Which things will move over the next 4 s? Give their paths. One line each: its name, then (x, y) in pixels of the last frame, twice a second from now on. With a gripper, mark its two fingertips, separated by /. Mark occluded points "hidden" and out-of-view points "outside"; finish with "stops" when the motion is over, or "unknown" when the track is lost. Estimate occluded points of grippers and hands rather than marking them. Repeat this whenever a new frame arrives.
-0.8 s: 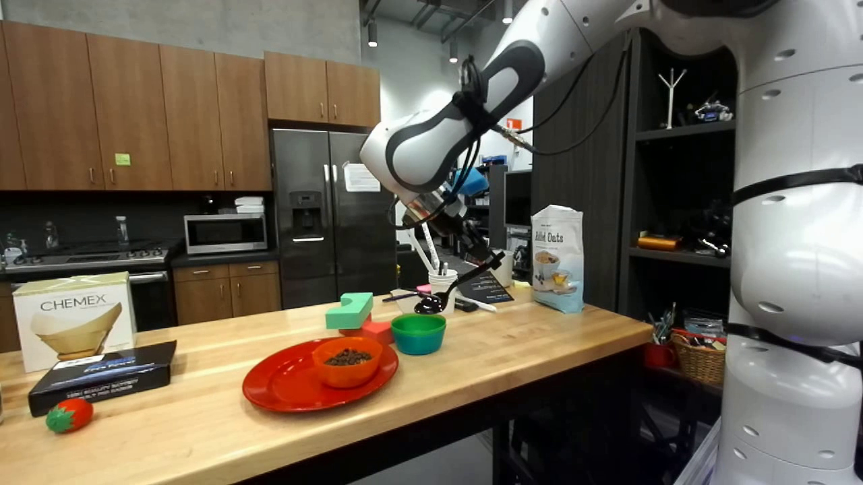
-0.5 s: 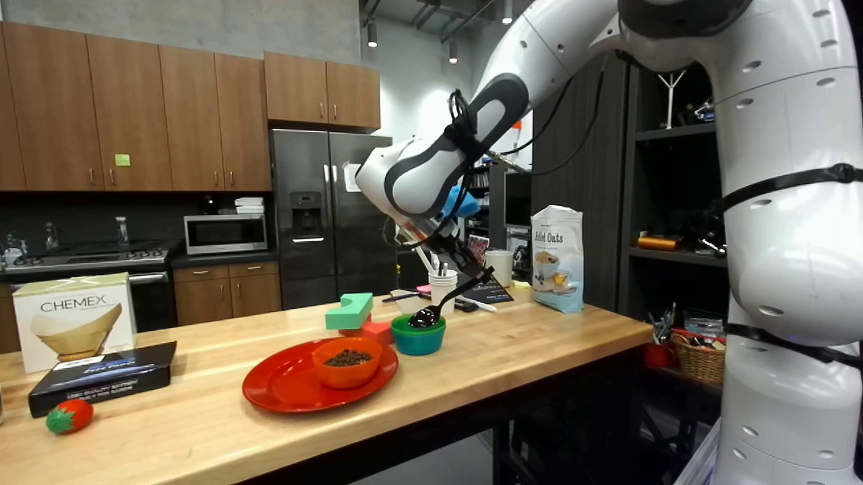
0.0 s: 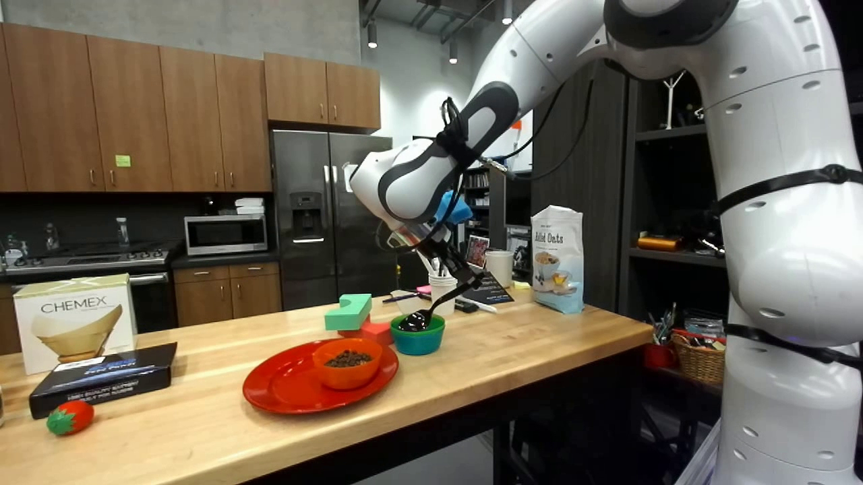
black serving spoon: (438, 304) (434, 321) stops
gripper: (476, 282)/(478, 287) (467, 284)/(471, 292) (458, 278)/(465, 295) (443, 279)/(447, 293) (419, 254)/(423, 265) (412, 255)/(418, 263) (419, 269)/(426, 276) stops

